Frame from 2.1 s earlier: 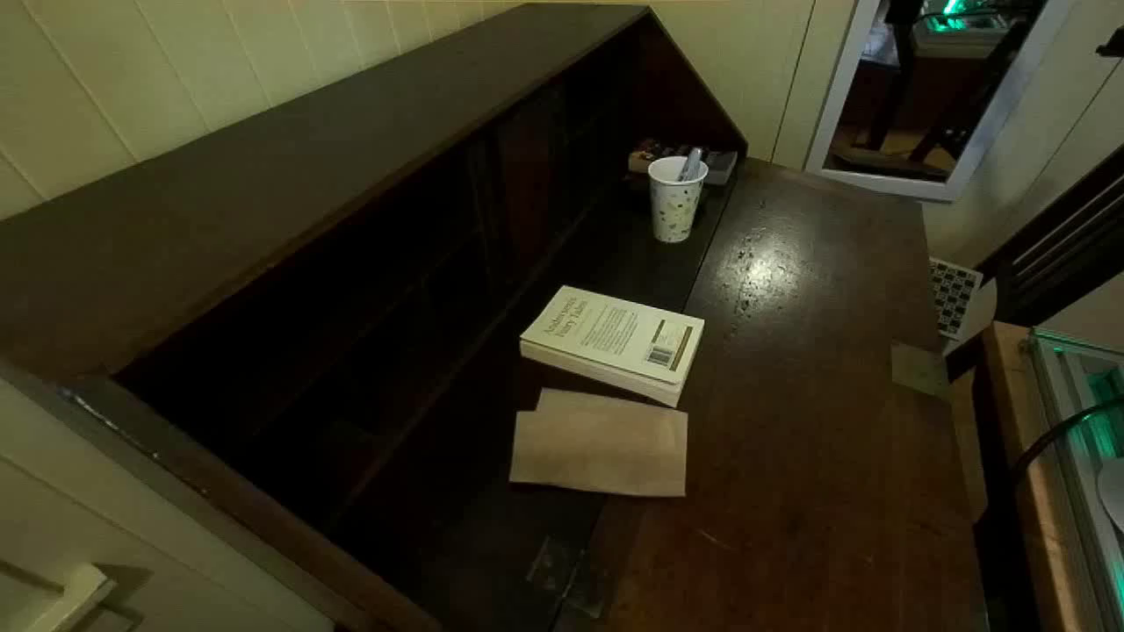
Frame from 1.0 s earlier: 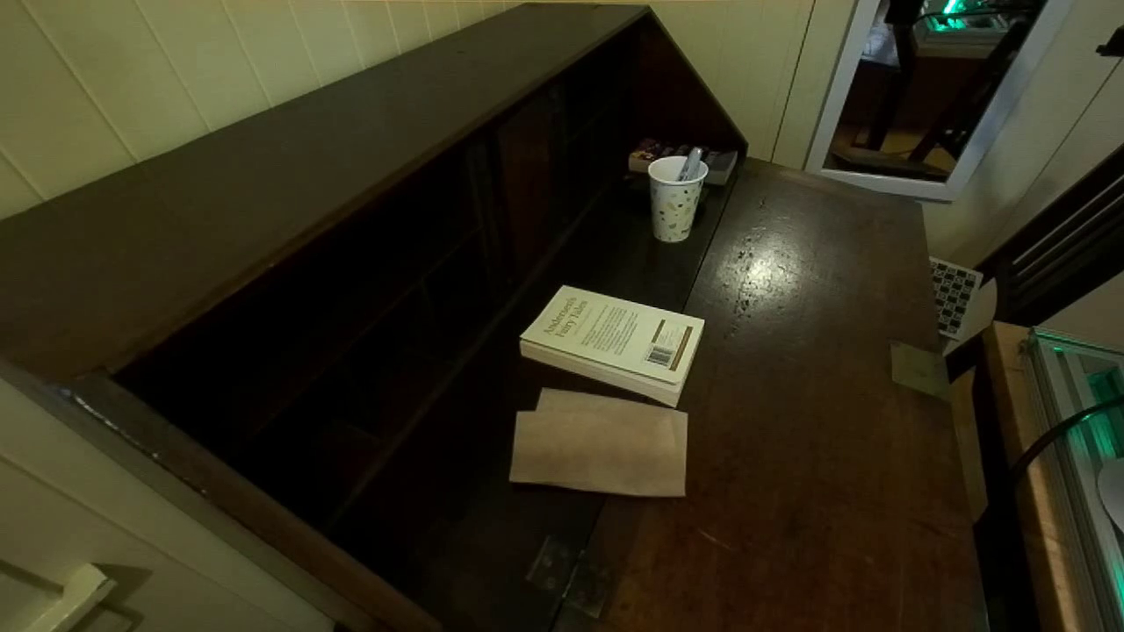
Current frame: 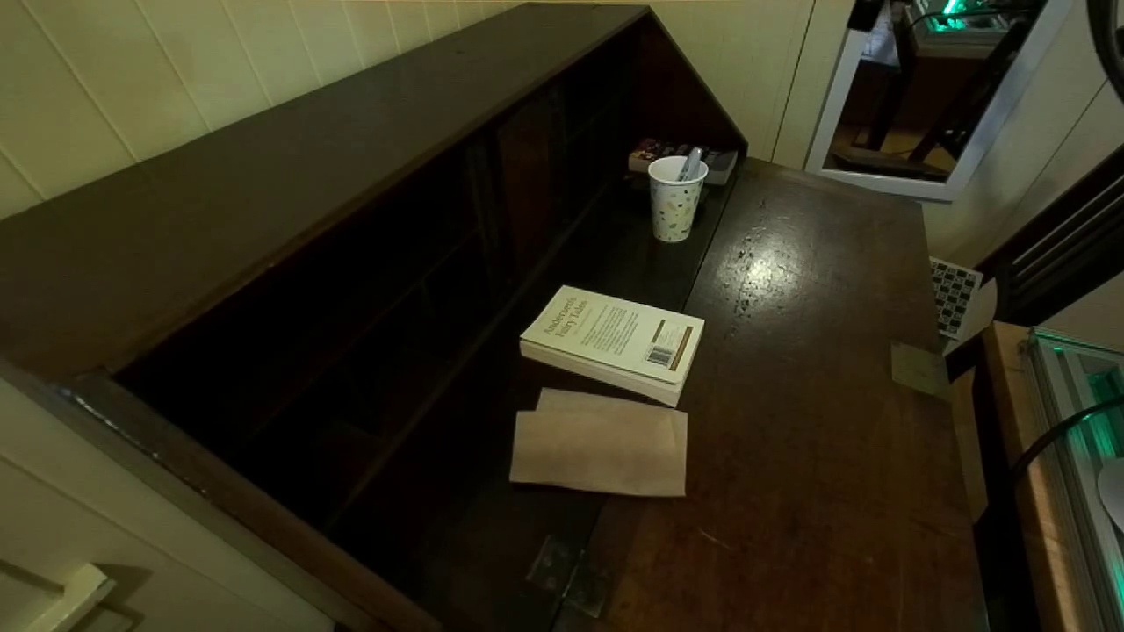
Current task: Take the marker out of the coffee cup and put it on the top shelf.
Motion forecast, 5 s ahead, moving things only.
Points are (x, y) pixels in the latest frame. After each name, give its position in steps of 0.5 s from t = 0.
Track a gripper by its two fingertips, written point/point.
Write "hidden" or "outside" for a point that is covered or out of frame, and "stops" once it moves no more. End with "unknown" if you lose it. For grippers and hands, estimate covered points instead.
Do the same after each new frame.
gripper: (892, 2)/(853, 28) (834, 39)/(792, 57) (828, 48)/(786, 66) (816, 74)/(772, 90) (788, 116)/(744, 124) (758, 130)/(719, 132) (733, 124)/(694, 127) (719, 135)/(681, 139) (715, 141)/(689, 143) stops

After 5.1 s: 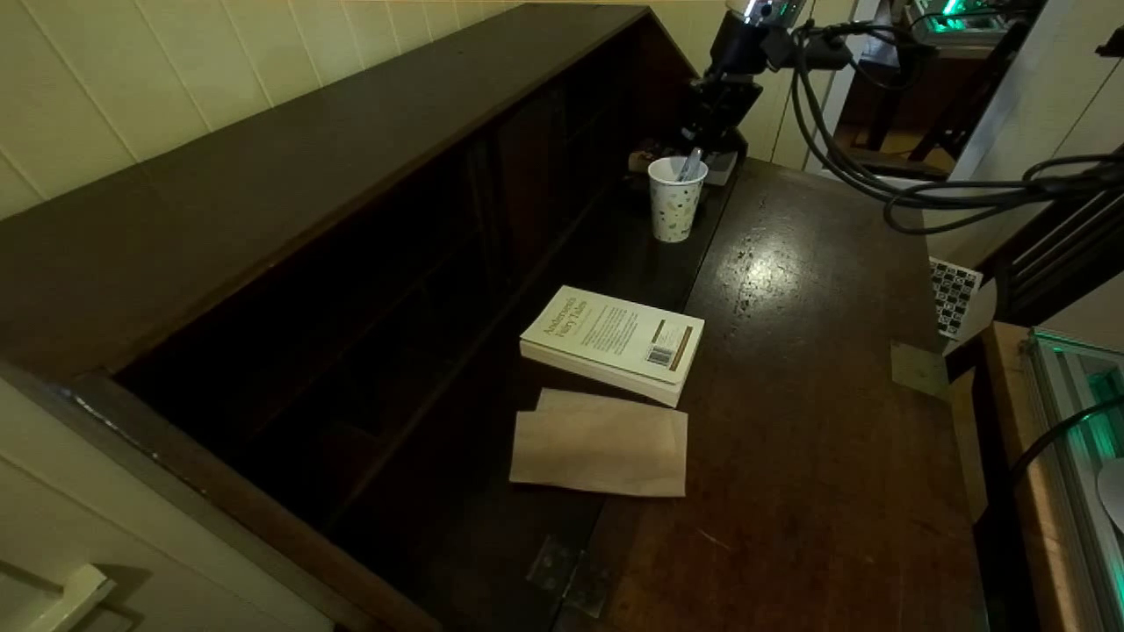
grey marker with black cap: (678, 186) (678, 186) (678, 186) (676, 183) (673, 166) (668, 131) (663, 117) (659, 103) (654, 92) (648, 88) (634, 86)
gripper: (707, 147)/(687, 149) (706, 147)/(687, 149) (700, 151)/(689, 152) (694, 147)/(687, 148) (690, 131)/(684, 131) (689, 86)/(682, 85) (685, 45)/(678, 45) (679, 42)/(673, 45) (672, 49)/(667, 55) (673, 44)/(669, 52) (653, 48)/(650, 56)

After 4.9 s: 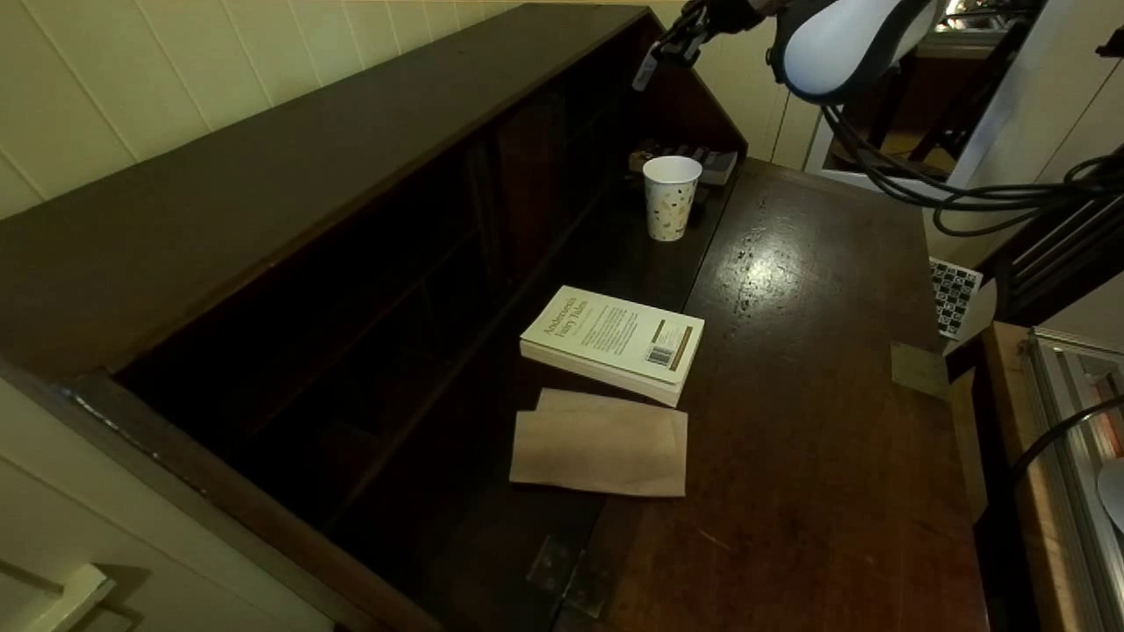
grey marker with black cap: (639, 84) (625, 88) (621, 88) (611, 90) (599, 95) (591, 98) (583, 101) (576, 104) (572, 105) stops
gripper: (660, 44)/(657, 52) (647, 52)/(644, 60) (647, 52)/(643, 60) (633, 55)/(630, 64) (623, 64)/(620, 73) (615, 68)/(612, 77) (607, 71)/(604, 80) (605, 81)/(603, 90) (608, 90)/(606, 98) (600, 93)/(597, 101) (592, 97)/(590, 105)

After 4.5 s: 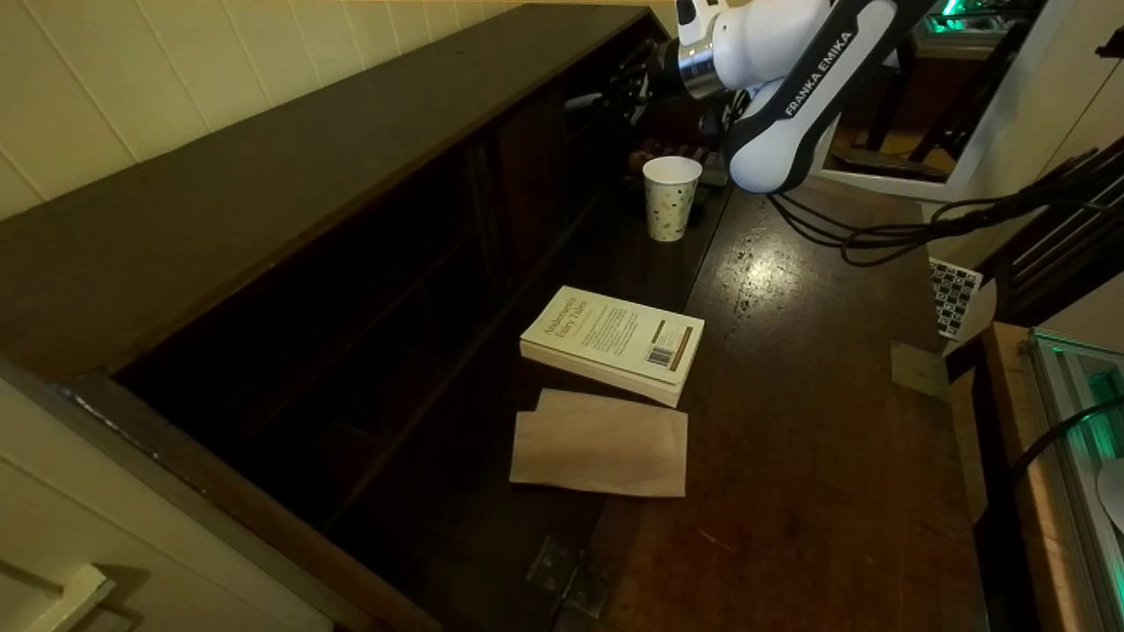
gripper: (600, 92)/(598, 101) (593, 97)/(590, 104) (585, 104)/(582, 111) (581, 102)/(576, 114) (587, 86)/(573, 121) (592, 77)/(573, 119) (603, 77)/(579, 114) (618, 68)/(591, 103) (637, 63)/(608, 95) (665, 59)/(635, 88) (683, 71)/(652, 97)

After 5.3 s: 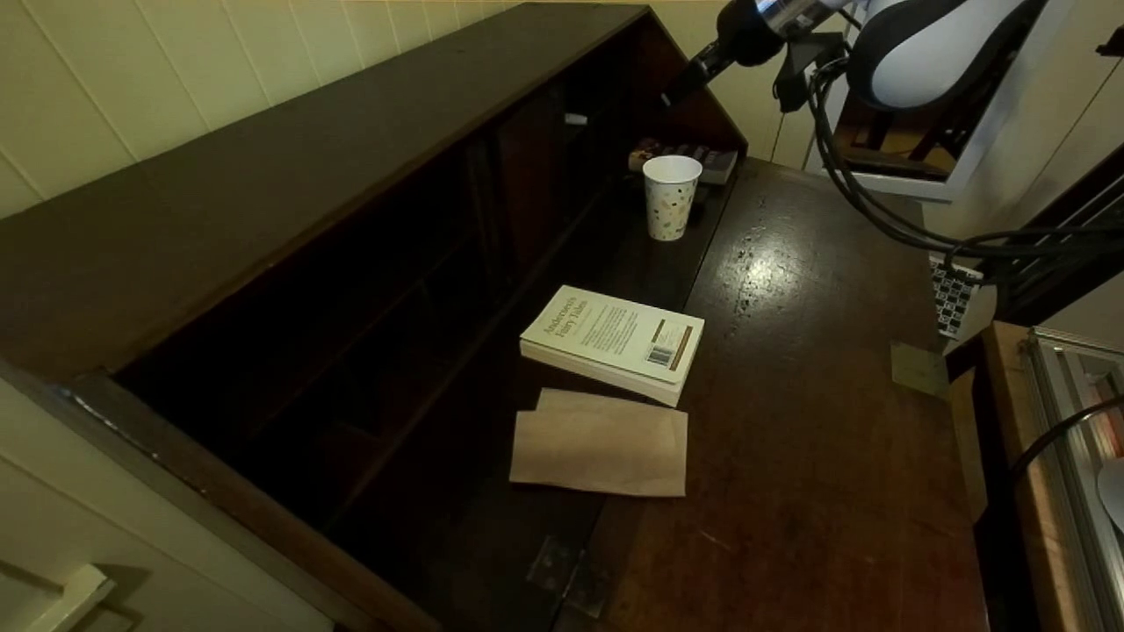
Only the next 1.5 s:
gripper: (690, 83)/(658, 107) (705, 91)/(672, 114) stops

